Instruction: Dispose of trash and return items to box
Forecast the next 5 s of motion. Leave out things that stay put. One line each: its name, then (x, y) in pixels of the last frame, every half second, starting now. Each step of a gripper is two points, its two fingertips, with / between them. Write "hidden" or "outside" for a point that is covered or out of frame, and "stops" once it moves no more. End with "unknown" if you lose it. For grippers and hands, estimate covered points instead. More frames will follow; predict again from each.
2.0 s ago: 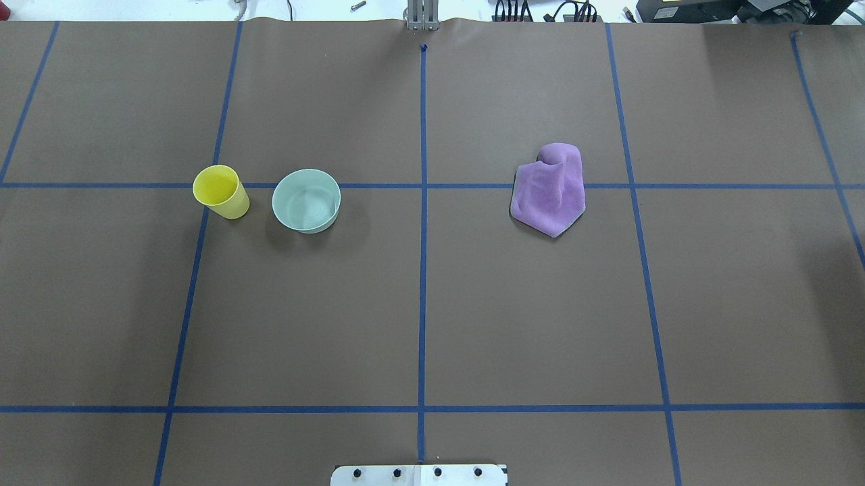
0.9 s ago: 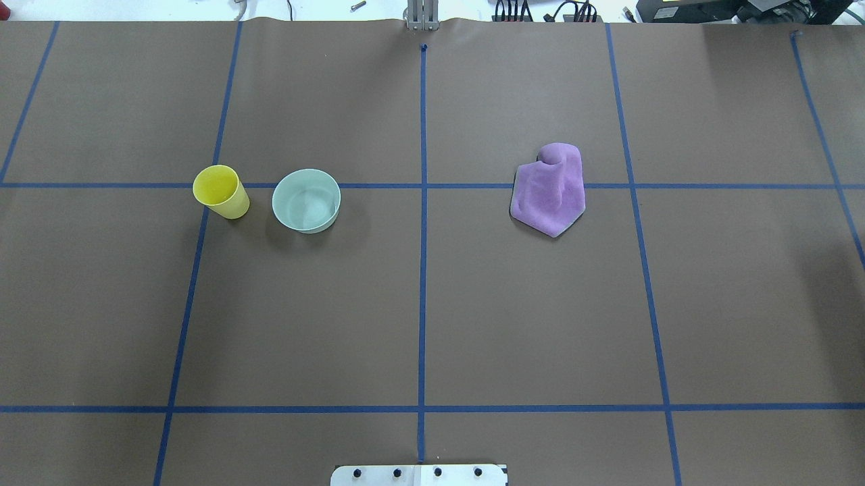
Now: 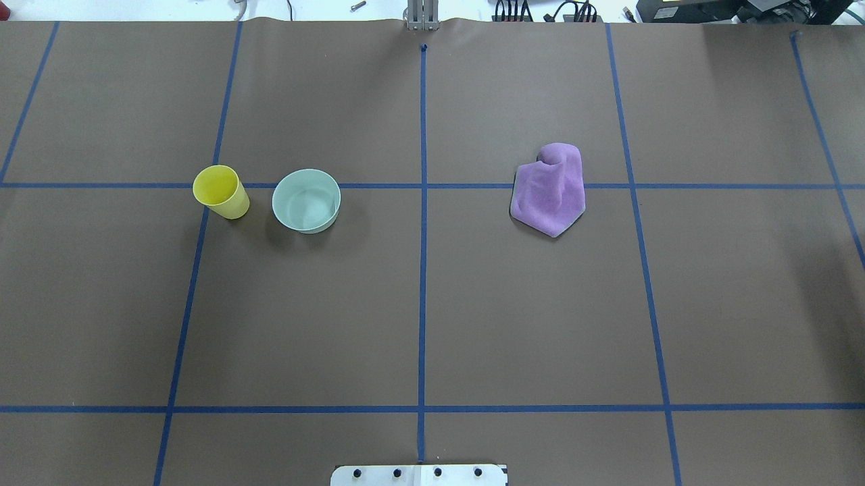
yellow cup: (220, 192) (220, 192) (220, 192) (220, 192) (220, 192) (225, 189) (144, 145) (35, 120) hidden hidden hidden
robot's left gripper: outside outside (101, 170)/(151, 179) (155, 171)/(202, 176) (187, 190)/(226, 194) (212, 197)/(216, 198) (137, 151)/(139, 151) outside outside outside outside
robot's right gripper: outside outside outside (836, 174)/outside (832, 176)/outside (831, 176)/outside (831, 176)/outside (829, 177)/outside (823, 175)/outside (813, 174)/outside (810, 172)/(864, 169)

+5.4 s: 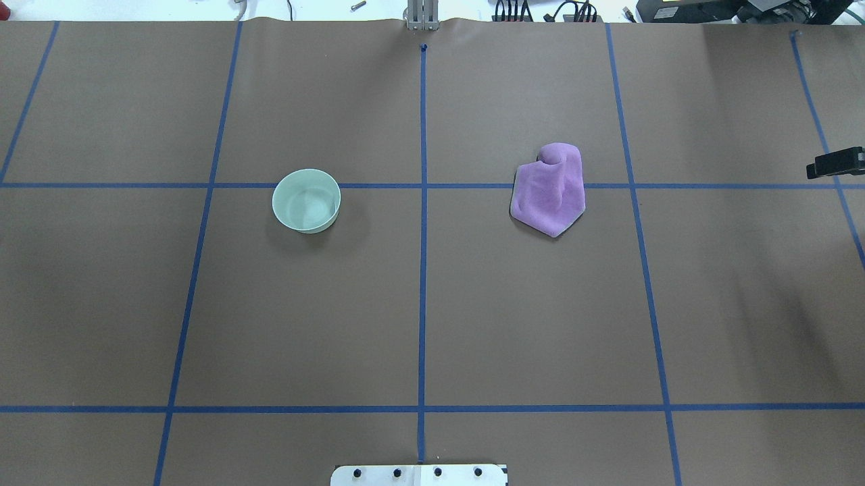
robot's left gripper: outside outside outside (118, 169)/(170, 164) (227, 213)/(274, 209) (254, 214)/(288, 211) (279, 209)/(279, 209) (207, 166)/(208, 166) outside outside outside
robot's right gripper: (809, 172)/(864, 168) (808, 171)/(863, 168) (808, 171)/(863, 169) (808, 171)/(863, 169) (809, 171)/(864, 169) (809, 172)/(864, 170) (809, 172)/(864, 170) (800, 164)/(855, 164) (757, 150)/(809, 154) (730, 151)/(781, 156) (701, 151)/(752, 156)

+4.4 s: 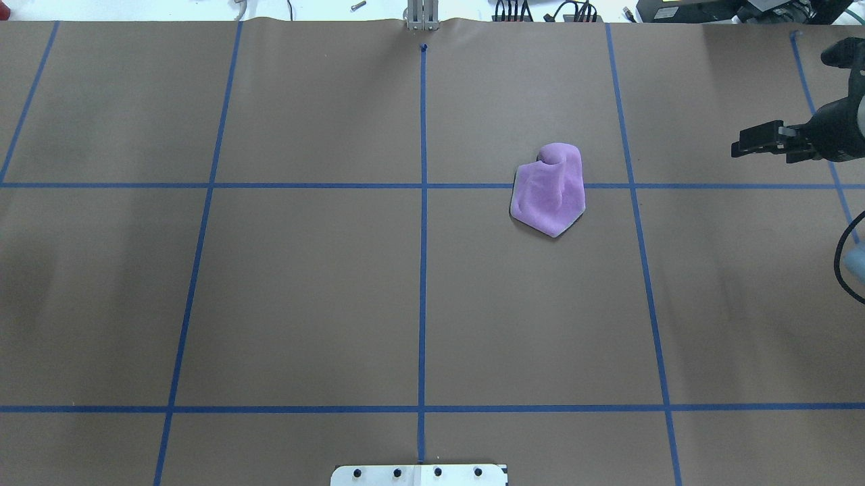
robot's right gripper: (735, 152)/(786, 156) (703, 150)/(754, 156) (698, 151)/(749, 156) (698, 152)/(749, 157) (692, 154)/(744, 158) (633, 151)/(685, 159) (571, 178)/(618, 188) (552, 175)/(587, 184) (546, 167)/(579, 180) (546, 163)/(571, 172) (558, 163)/(560, 164)

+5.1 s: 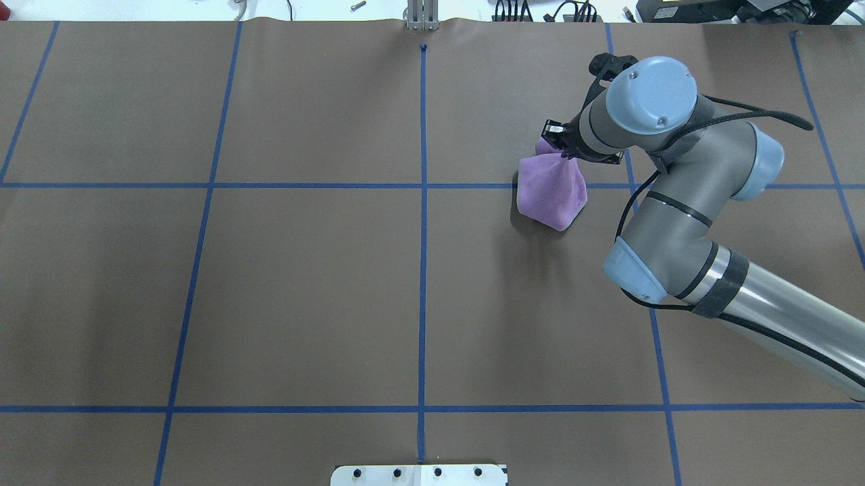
purple cloth: (551, 184) (631, 139) hidden hidden hidden hidden hidden hidden hidden hidden hidden
robot's right gripper: (564, 156)/(566, 157) (626, 113)/(628, 113) (758, 82)/(760, 82) outside outside outside outside outside outside outside outside

